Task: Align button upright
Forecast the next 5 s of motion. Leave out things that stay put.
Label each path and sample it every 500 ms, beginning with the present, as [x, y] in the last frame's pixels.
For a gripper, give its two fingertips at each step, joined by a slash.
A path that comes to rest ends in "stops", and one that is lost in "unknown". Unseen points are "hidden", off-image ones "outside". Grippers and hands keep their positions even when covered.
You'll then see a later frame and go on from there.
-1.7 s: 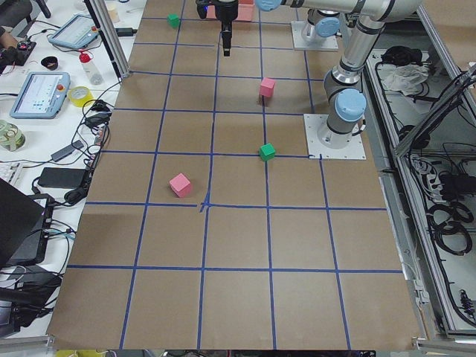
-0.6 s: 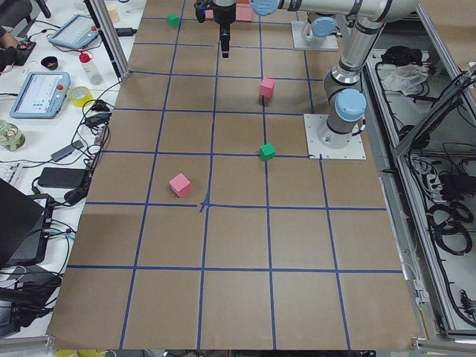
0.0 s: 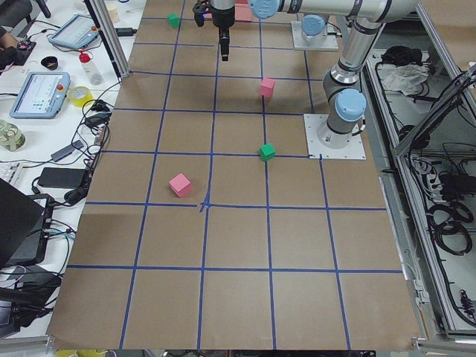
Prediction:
robot's right gripper: outside outside outside [225, 1]/outside [224, 3]/outside [224, 7]/outside [224, 7]/outside stops

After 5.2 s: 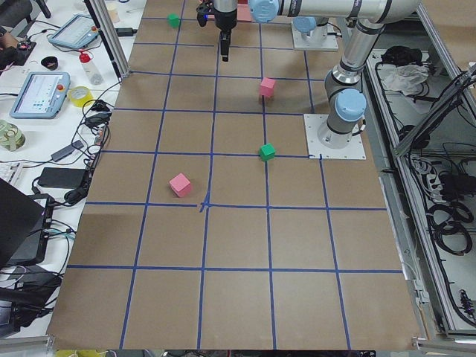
robot's right gripper: [221, 9]/[223, 2] [221, 8]/[223, 1] [223, 8]/[225, 1] [223, 9]/[225, 2] [224, 11]/[226, 3] [225, 11]/[227, 5] [225, 7]/[225, 4] outside outside [205, 11]/[206, 7] [206, 53]/[207, 49]

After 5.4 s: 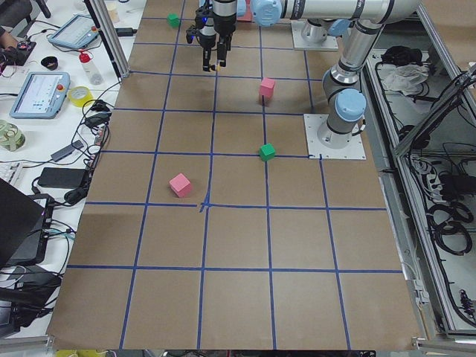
yellow-capped push button: [209, 68] [213, 71] [216, 74] [219, 76] stops
robot's left gripper: [223, 67]/[228, 52] [223, 67]/[227, 53] [223, 67]/[228, 53] [223, 68]/[228, 54] [223, 68]/[228, 53] [220, 66]/[226, 52] [222, 74]/[227, 59] [219, 77]/[223, 63] [217, 73]/[220, 58] [218, 72]/[221, 58] [218, 78]/[221, 64]
robot's right gripper: [207, 72]/[208, 68] [212, 79]/[213, 74] [215, 80]/[215, 76] [216, 81]/[216, 76] [217, 81]/[217, 74] [216, 66]/[216, 55] [224, 18]/[223, 8] outside outside stops

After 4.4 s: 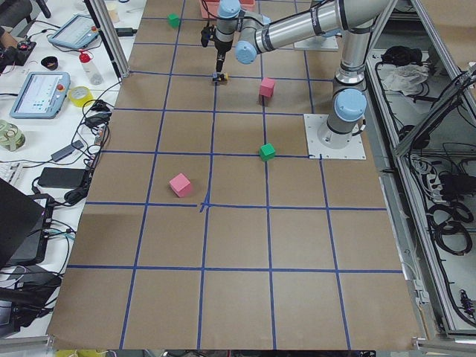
yellow-capped push button: [220, 77] [220, 77] [220, 77] [220, 77] [220, 77] hidden hidden hidden hidden hidden [225, 60]
robot's left gripper: [219, 72]/[221, 57] [218, 77]/[221, 63] [219, 83]/[221, 69] [220, 87]/[222, 74] [221, 85]/[223, 73] [220, 80]/[221, 75] [218, 74]/[216, 69] [221, 69]/[217, 65] [224, 64]/[218, 63] [227, 59]/[221, 59] [229, 58]/[222, 57]

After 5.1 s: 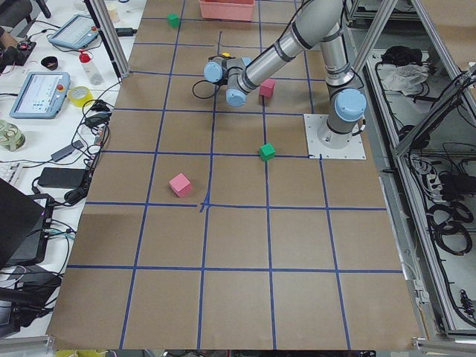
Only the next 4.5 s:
yellow-capped push button: [225, 60] [225, 62] [225, 65] [225, 68] hidden hidden hidden hidden hidden [225, 69]
robot's left gripper: [229, 58]/[223, 58] [230, 62]/[224, 61] [230, 63]/[224, 63] [234, 64]/[219, 65] [230, 64]/[214, 66] [217, 71]/[200, 72] [206, 85]/[187, 80] [202, 95]/[188, 82] [202, 86]/[195, 69] [211, 70]/[209, 53]

